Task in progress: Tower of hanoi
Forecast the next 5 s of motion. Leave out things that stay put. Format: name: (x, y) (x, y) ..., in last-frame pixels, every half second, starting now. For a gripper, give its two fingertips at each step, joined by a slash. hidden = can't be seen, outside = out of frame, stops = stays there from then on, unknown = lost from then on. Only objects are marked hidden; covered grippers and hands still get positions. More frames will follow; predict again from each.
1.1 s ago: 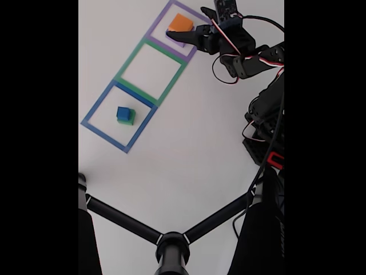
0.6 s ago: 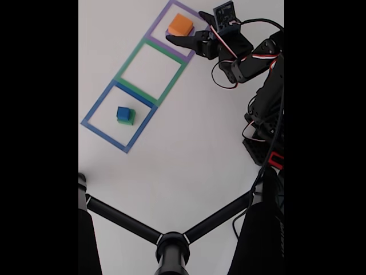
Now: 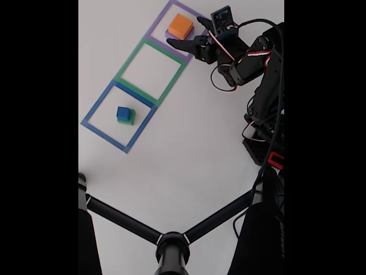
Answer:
orange cube: (181, 26) (181, 26) (181, 26) (182, 22) (180, 20) (184, 23) (190, 27) (196, 30) (177, 44) (155, 57) (154, 69)
black robot gripper: (166, 40)/(197, 18) (168, 36)/(195, 17) (170, 32)/(193, 18) (173, 29)/(192, 18) (171, 27)/(190, 16) (175, 31)/(194, 17) (182, 36)/(201, 18) (188, 41)/(207, 19) (170, 54)/(187, 32) (149, 67)/(162, 47) (149, 79)/(162, 60)

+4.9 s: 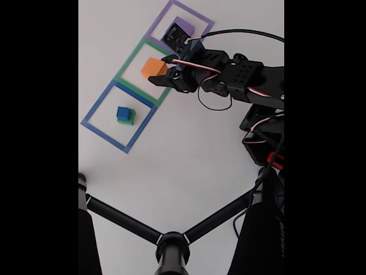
black robot gripper: (148, 78)/(161, 60) (152, 80)/(165, 61) (149, 81)/(161, 63) (147, 79)/(160, 62) (147, 74)/(159, 58) (147, 70)/(158, 54) (153, 63)/(161, 52) (169, 70)/(172, 62) (174, 86)/(177, 77) (158, 108)/(162, 86) (136, 131)/(142, 93)

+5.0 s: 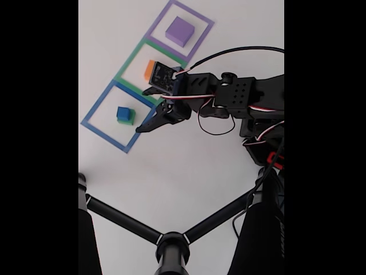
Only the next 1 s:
black robot gripper: (136, 131)/(142, 93) (132, 138)/(137, 97) (126, 138)/(130, 97)

